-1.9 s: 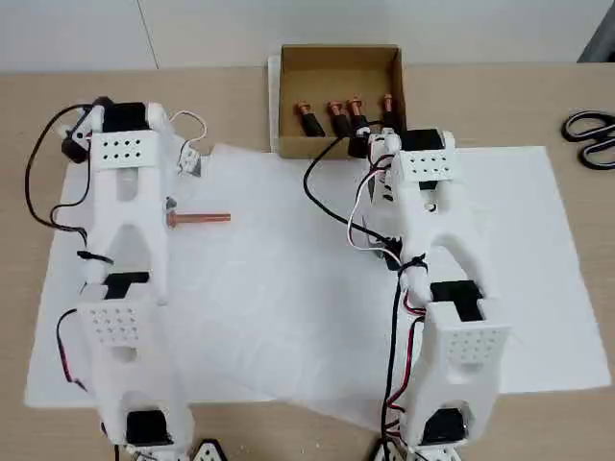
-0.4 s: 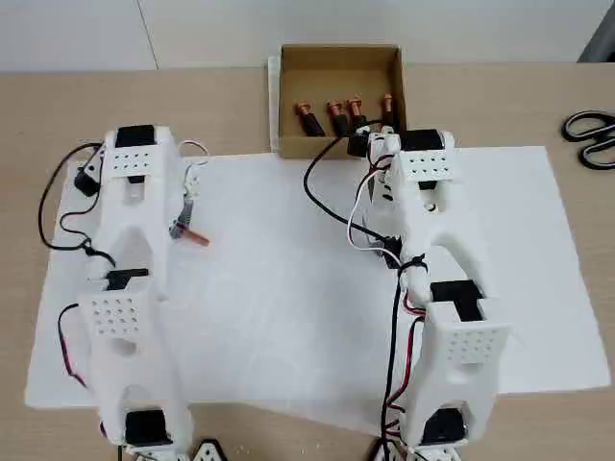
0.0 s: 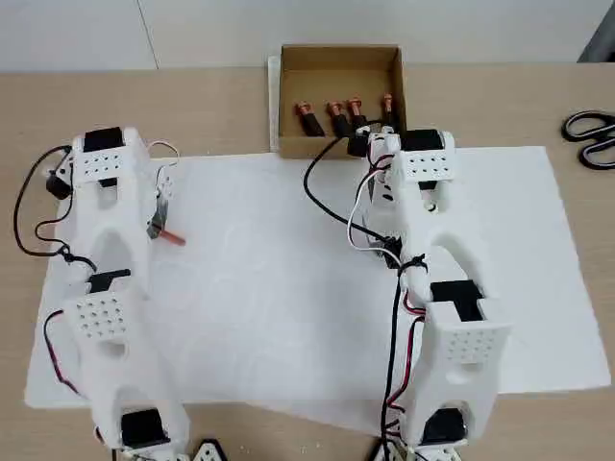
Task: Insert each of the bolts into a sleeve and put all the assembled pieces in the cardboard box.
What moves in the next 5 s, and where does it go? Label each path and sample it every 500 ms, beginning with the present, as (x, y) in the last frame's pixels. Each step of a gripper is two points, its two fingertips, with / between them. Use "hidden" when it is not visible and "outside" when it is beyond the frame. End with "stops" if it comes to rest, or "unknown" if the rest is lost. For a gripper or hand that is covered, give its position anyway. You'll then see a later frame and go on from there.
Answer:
copper bolt: (163, 233) (179, 206) (224, 255) (225, 255) (225, 255) (224, 254) (219, 253) (213, 237) (203, 227) (189, 230) (176, 234)
black sleeve: (393, 254) (393, 254) (393, 254) (393, 254) (393, 254) (393, 254) (393, 254) (395, 244) (399, 237) (408, 235) (416, 234)
left gripper: (146, 231)/(155, 230) (171, 197)/(184, 197) (219, 247)/(234, 253) (221, 243)/(235, 249) (222, 237)/(237, 242) (221, 233)/(237, 237) (216, 235)/(232, 239) (211, 218)/(226, 221) (202, 204)/(217, 207) (186, 205)/(202, 207) (169, 206)/(187, 207)
right gripper: (381, 255)/(404, 250) (381, 255)/(404, 250) (381, 255)/(404, 250) (381, 255)/(404, 250) (381, 255)/(404, 250) (381, 255)/(404, 250) (381, 255)/(404, 250) (382, 245)/(405, 240) (386, 237)/(410, 233) (394, 235)/(419, 231) (401, 234)/(429, 229)

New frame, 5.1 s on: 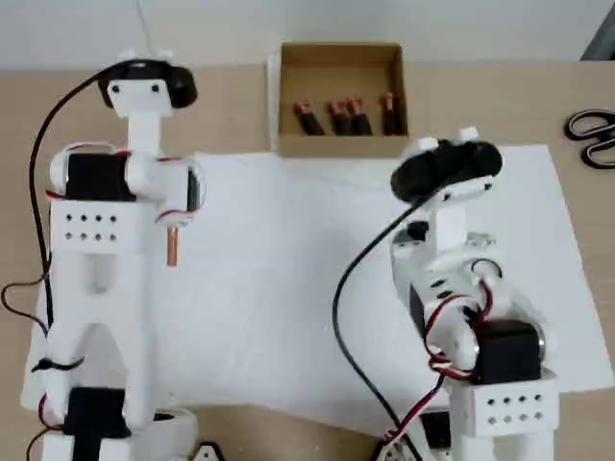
copper bolt: (173, 234) (170, 221) (166, 208) (174, 197) (242, 197) (294, 206) (310, 218) (313, 228) (315, 236) (315, 247) (315, 258)
black sleeve: (418, 233) (389, 242) (360, 250) (335, 259) (331, 263) (328, 267) (326, 269) stops
left gripper: (166, 206)/(184, 206) (156, 195)/(176, 193) (146, 183)/(169, 180) (149, 174)/(174, 168) (221, 173)/(243, 167) (279, 182)/(299, 179) (297, 195)/(317, 193) (300, 205)/(321, 202) (302, 215)/(323, 213) (302, 227)/(324, 226) (302, 240)/(323, 240)
right gripper: (403, 233)/(430, 229) (373, 239)/(402, 234) (344, 245)/(373, 240) (318, 252)/(347, 246) (313, 257)/(342, 251) (312, 262)/(339, 254) (310, 265)/(337, 256) stops

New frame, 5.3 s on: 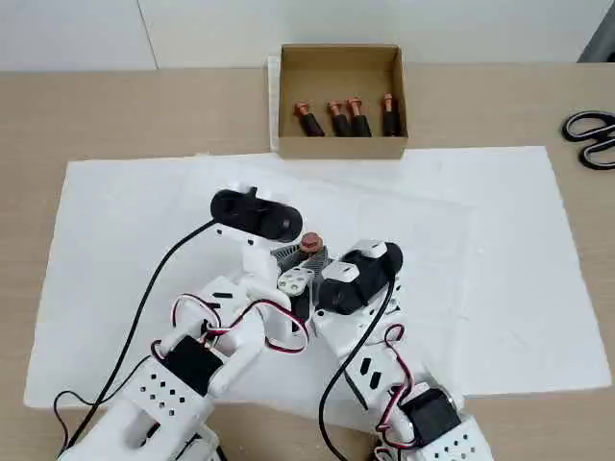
copper bolt: (315, 264) (320, 272) (322, 276) (326, 259) (348, 173) (369, 86) (373, 85) (371, 104) (375, 111) stops
black sleeve: (320, 272) (322, 272) (323, 272) (322, 272) hidden hidden hidden hidden hidden (374, 116) (375, 116)
left gripper: (302, 248)/(323, 248) (304, 251)/(333, 255) (301, 242)/(333, 246) (262, 207)/(295, 207) (205, 233)/(240, 231) (149, 259)/(185, 256) (137, 264)/(174, 261) (137, 264)/(174, 261) (130, 252)/(168, 250) (100, 232)/(143, 227) (96, 242)/(138, 235)
right gripper: (307, 268)/(332, 259) (309, 267)/(335, 259) (309, 267)/(335, 258) (312, 250)/(339, 242) (334, 167)/(360, 161) (357, 84)/(382, 80) (360, 83)/(385, 79) (358, 102)/(384, 98) (358, 83)/(396, 77) (382, 68)/(434, 57) (416, 179)/(476, 168)

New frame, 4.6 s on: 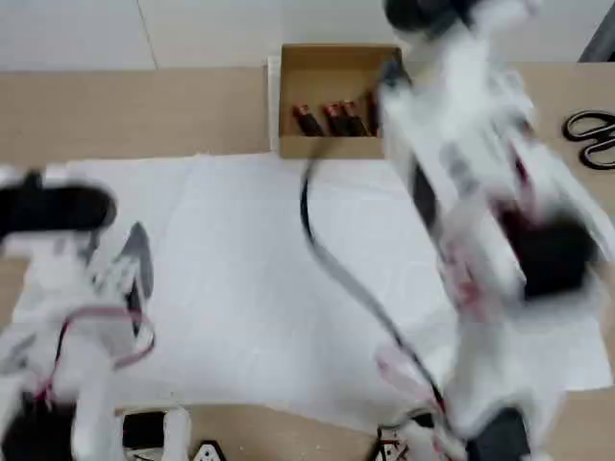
left gripper: (94, 229)/(138, 223) (97, 245)/(138, 238) (135, 257)/(168, 255) (140, 265)/(173, 263) (146, 273)/(178, 271) (152, 280)/(183, 279) stops
right gripper: (387, 65)/(441, 53) (423, 207)/(485, 197) (398, 229)/(450, 227) (395, 246)/(446, 243) (391, 262)/(443, 260) (388, 279)/(439, 277) stops

